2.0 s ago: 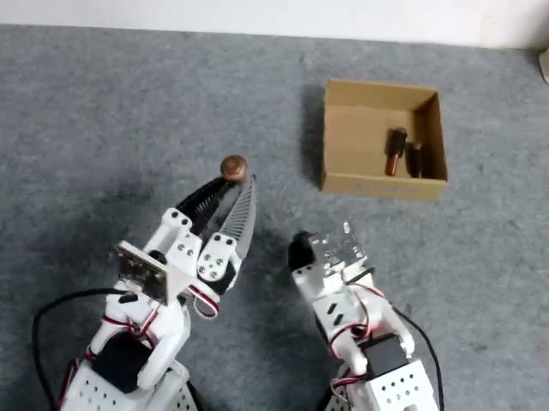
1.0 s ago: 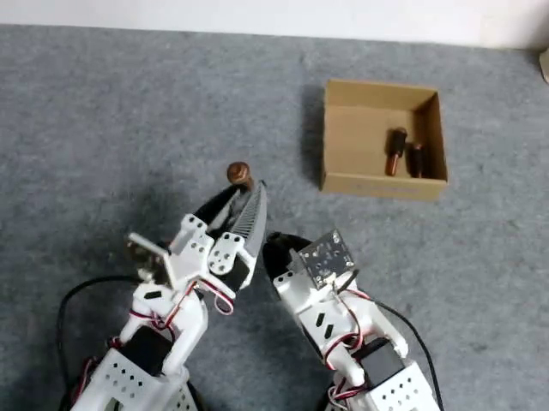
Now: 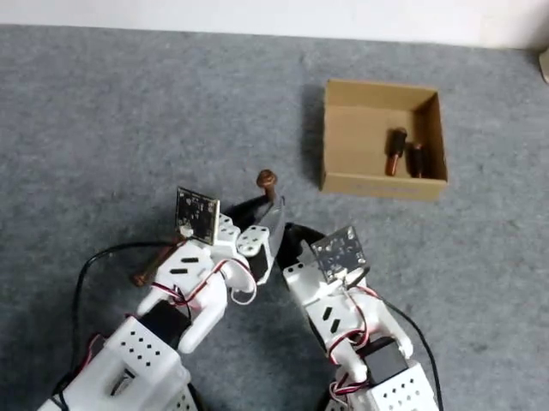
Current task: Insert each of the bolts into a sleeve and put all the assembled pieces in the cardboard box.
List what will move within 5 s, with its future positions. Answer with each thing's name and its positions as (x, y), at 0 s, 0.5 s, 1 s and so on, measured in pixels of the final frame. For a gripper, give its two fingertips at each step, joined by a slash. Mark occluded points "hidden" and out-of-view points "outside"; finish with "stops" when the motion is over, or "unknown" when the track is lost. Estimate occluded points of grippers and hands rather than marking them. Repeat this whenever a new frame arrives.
copper bolt: (272, 196) (280, 190) (280, 193) (280, 195) (281, 198) (280, 201) (277, 203) (280, 207) (284, 214) (288, 222) (290, 228)
left gripper: (271, 196)/(283, 197) (280, 187)/(293, 188) (279, 191)/(292, 192) (279, 195)/(292, 196) (279, 198)/(292, 199) (278, 201)/(290, 202) (274, 203)/(287, 203) (278, 207)/(291, 208) (277, 208)/(291, 208) (273, 207)/(290, 207) (247, 195)/(261, 194)
right gripper: (280, 232)/(295, 223) (283, 232)/(298, 223) (287, 229)/(301, 221) (288, 229)/(302, 221) (285, 232)/(299, 223) (281, 234)/(295, 225) (279, 230)/(293, 220) (281, 227)/(295, 217) (281, 226)/(297, 214) (281, 227)/(299, 210) (279, 228)/(301, 209)

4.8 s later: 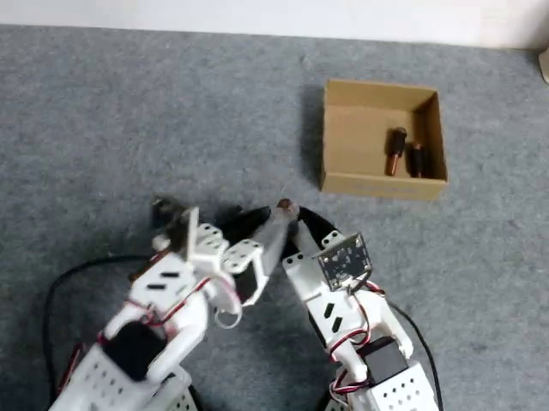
copper bolt: (290, 227) (290, 229) (333, 182) (365, 152) (374, 152) (381, 152) hidden hidden (382, 152) stops
black sleeve: (290, 226) (289, 228) (332, 181) (365, 143) hidden hidden hidden hidden (382, 146) stops
left gripper: (270, 207)/(289, 206) (213, 177)/(219, 176) (184, 165)/(189, 164) (190, 174)/(196, 172) (188, 172)/(195, 170) (183, 171)/(189, 169) (165, 171)/(171, 168) (147, 170)/(152, 167) (130, 169)/(135, 166) (93, 169)/(99, 166) (75, 167)/(81, 164)
right gripper: (280, 227)/(300, 207) (278, 230)/(302, 212) (318, 181)/(341, 169) (357, 144)/(377, 141) (364, 145)/(386, 143) (360, 142)/(383, 140) (305, 123)/(332, 119) (259, 157)/(284, 149) (225, 271)/(238, 255) (211, 260)/(226, 240) (209, 257)/(223, 236)

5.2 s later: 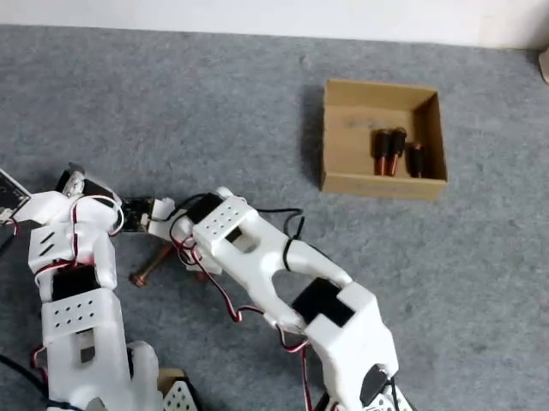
right gripper: (208, 256)/(221, 235) (209, 258)/(221, 235) (211, 258)/(222, 235) (214, 256)/(226, 235) (208, 254)/(227, 236) (201, 253)/(223, 236) (204, 250)/(228, 233) (204, 249)/(227, 232) (203, 247)/(224, 232) (201, 244)/(219, 232) (202, 240)/(218, 230)

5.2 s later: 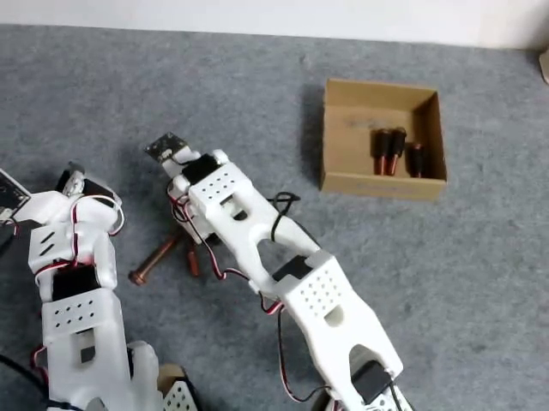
copper bolt: (190, 247) (190, 247) (190, 247) (190, 247) (190, 247) (190, 247) (190, 247) (190, 247) (190, 247) (194, 242) (207, 212)
black sleeve: (211, 236) (226, 217) hidden (341, 202) (358, 223) (360, 227) (359, 227) (359, 226) (358, 231) (355, 228) (337, 233)
left gripper: (69, 167)/(74, 164) (73, 167)/(78, 164) (103, 172)/(109, 169) (154, 188)/(163, 187) (167, 211)/(180, 210) (171, 226)/(196, 222) (173, 233)/(197, 226) (172, 240)/(197, 233) (174, 245)/(198, 240) (184, 241)/(203, 239) (199, 210)/(216, 209)
right gripper: (203, 239)/(219, 229) (227, 206)/(243, 197) (275, 163)/(293, 155) (330, 203)/(349, 196) (347, 223)/(366, 218) (350, 227)/(369, 223) (349, 227)/(368, 223) (349, 226)/(368, 222) (348, 231)/(366, 227) (345, 228)/(363, 223) (327, 233)/(345, 227)

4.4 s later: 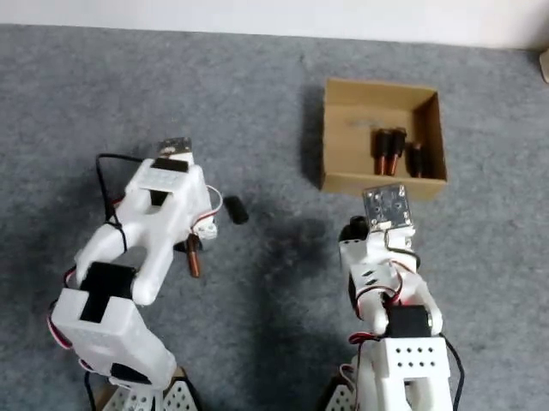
copper bolt: (191, 247) (204, 218) (217, 188) (230, 178) (243, 180) (259, 191) (268, 196) (277, 207) (275, 206) (268, 204) (270, 206)
black sleeve: (359, 227) (340, 232) (322, 238) (307, 235) (293, 227) (284, 234) stops
left gripper: (181, 247)/(200, 245) (196, 216)/(213, 215) (212, 185)/(226, 186) (226, 173)/(240, 174) (239, 174)/(255, 173) (256, 186)/(270, 186) (265, 190)/(280, 191) (275, 201)/(289, 203) (272, 201)/(286, 202) (265, 199)/(279, 201) (266, 202)/(280, 203)
right gripper: (348, 227)/(367, 223) (330, 232)/(349, 227) (313, 238)/(330, 230) (297, 235)/(314, 228) (283, 228)/(300, 221) (274, 235)/(290, 226) (270, 240)/(284, 229) (276, 237)/(290, 227) stops

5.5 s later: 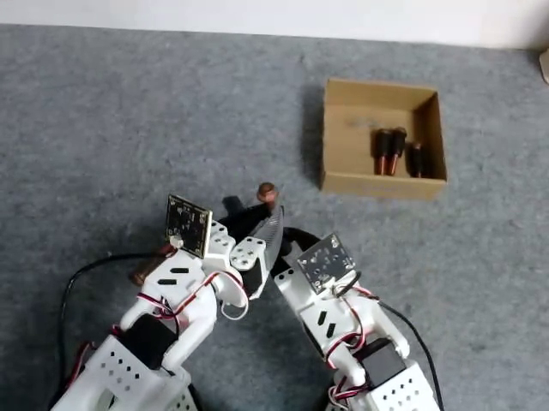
copper bolt: (272, 208) (279, 227) (293, 238) (294, 240) (313, 235) (352, 182) (347, 170) (344, 161) (345, 158) (342, 158) hidden
black sleeve: (281, 238) (288, 235) (292, 235) (293, 236) (311, 233) (350, 179) (345, 164) (341, 153) (342, 152) (339, 152) hidden
left gripper: (269, 204)/(283, 205) (276, 218)/(292, 220) (279, 215)/(313, 230) (274, 214)/(281, 213) (211, 180)/(218, 178) (200, 183)/(208, 183) (199, 183)/(208, 183) (198, 182)/(207, 183) (190, 180)/(198, 180) (156, 171)/(164, 169) (154, 171)/(161, 169)
right gripper: (273, 237)/(287, 227) (280, 234)/(295, 224) (282, 231)/(298, 222) (284, 231)/(300, 222) (299, 228)/(318, 218) (336, 178)/(359, 171) (334, 165)/(355, 159) (333, 156)/(353, 151) (344, 144)/(369, 139) (345, 127)/(369, 123) (265, 216)/(286, 202)

